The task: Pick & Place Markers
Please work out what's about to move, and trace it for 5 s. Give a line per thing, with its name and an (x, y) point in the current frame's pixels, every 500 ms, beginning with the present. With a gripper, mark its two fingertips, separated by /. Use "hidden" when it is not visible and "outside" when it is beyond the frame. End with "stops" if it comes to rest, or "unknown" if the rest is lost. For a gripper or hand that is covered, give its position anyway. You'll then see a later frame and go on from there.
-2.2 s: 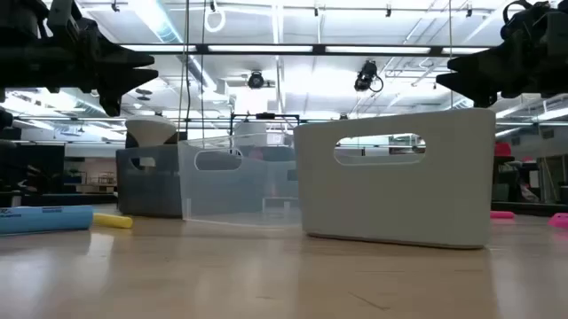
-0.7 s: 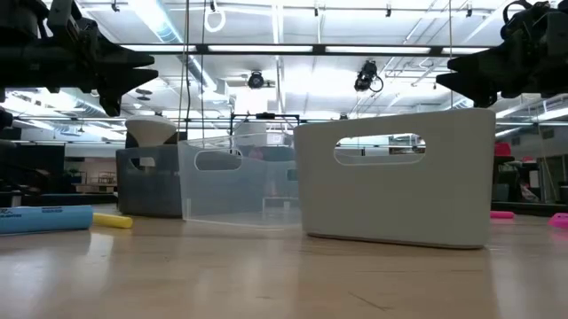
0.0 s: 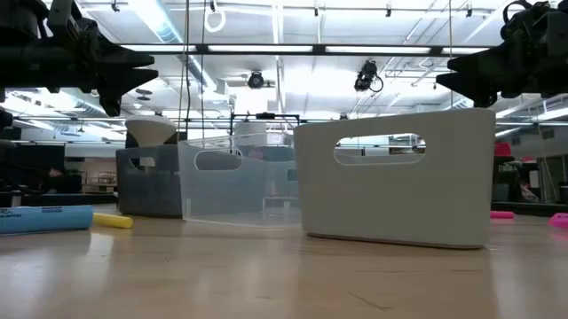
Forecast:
robot's left gripper: (157, 71)/(154, 60) (157, 71)/(154, 60) (157, 71)/(154, 60) (157, 70)/(154, 60) (157, 72)/(154, 59) (145, 38)/(135, 23) outside outside outside outside outside

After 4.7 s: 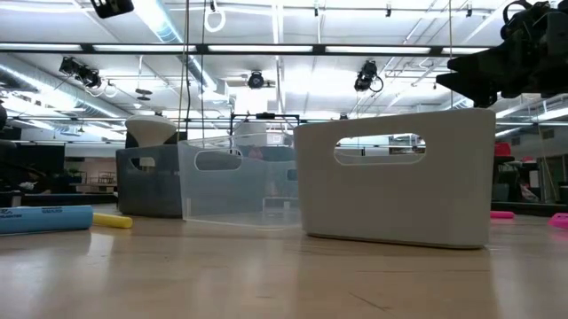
robot's left gripper: outside (81, 11)/outside (57, 24)/(69, 15) (12, 19)/(33, 17) outside/(15, 29) outside/(17, 49) outside/(6, 96) outside outside outside outside

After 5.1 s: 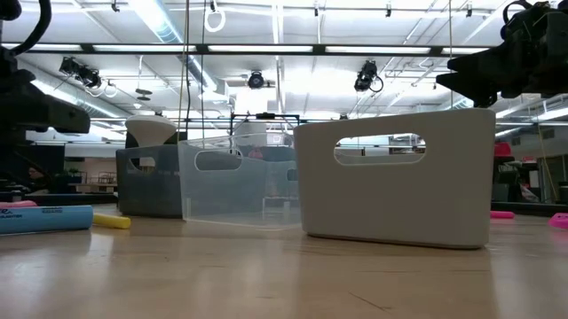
pink marker: (11, 206) (5, 206) (2, 163) (25, 66) (48, 27) (71, 27) (134, 42) (207, 69) (237, 86) (248, 110) (247, 149)
yellow marker: (98, 220) (86, 219) stops
robot's left gripper: outside outside outside outside outside outside (107, 42)/(114, 37) (196, 75)/(204, 71) (235, 85)/(242, 82) (232, 117)/(239, 116) (238, 157)/(245, 157)

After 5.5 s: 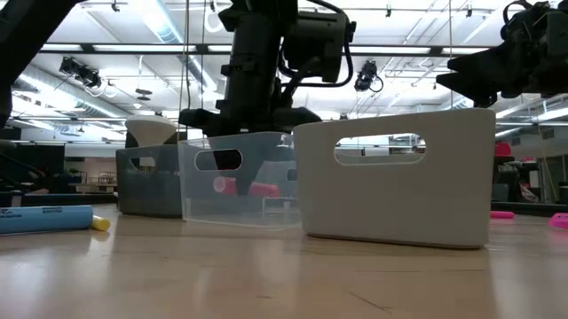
pink marker: (246, 188) (241, 204) (233, 207) stops
robot's left gripper: (231, 193)/(239, 194) (229, 193)/(241, 195) (227, 192)/(250, 195) (234, 162)/(258, 160) (235, 107)/(258, 96) (232, 67)/(252, 50) (227, 50)/(230, 25) (200, 29)/outside (116, 74)/(118, 45) (69, 110)/(74, 90) (62, 142)/(71, 125)

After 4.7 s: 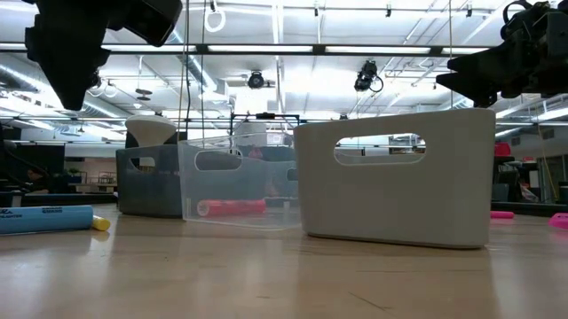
blue highlighter: (41, 220) (41, 220) (41, 220) (39, 209) (36, 183) (38, 123) (50, 12) (57, 12) (119, 48) (210, 76) (243, 103)
robot's left gripper: (73, 111)/(79, 92) (50, 163)/(59, 151) (40, 226)/(48, 227) (35, 239)/(40, 241) (29, 232)/(32, 232) (23, 140)/(26, 137) (66, 36)/(70, 30) (79, 40)/(85, 34) (163, 81)/(170, 77) (240, 102)/(247, 99) (266, 106)/(273, 104)

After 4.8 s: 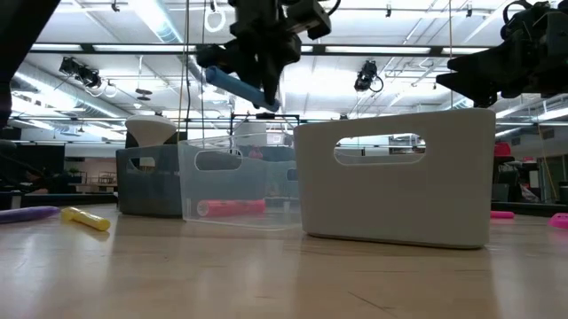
blue highlighter: (241, 90) (245, 124) (249, 158) (252, 190) (255, 208) (246, 208) stops
robot's left gripper: (260, 107)/(267, 105) (266, 112)/(272, 110) (266, 166)/(272, 167) (266, 193)/(272, 195) (261, 194)/(277, 197) (260, 194)/(278, 198) (261, 187)/(279, 189) (268, 140)/(286, 136) (258, 82)/(274, 71) (227, 55)/(238, 41) (223, 43)/(213, 26)

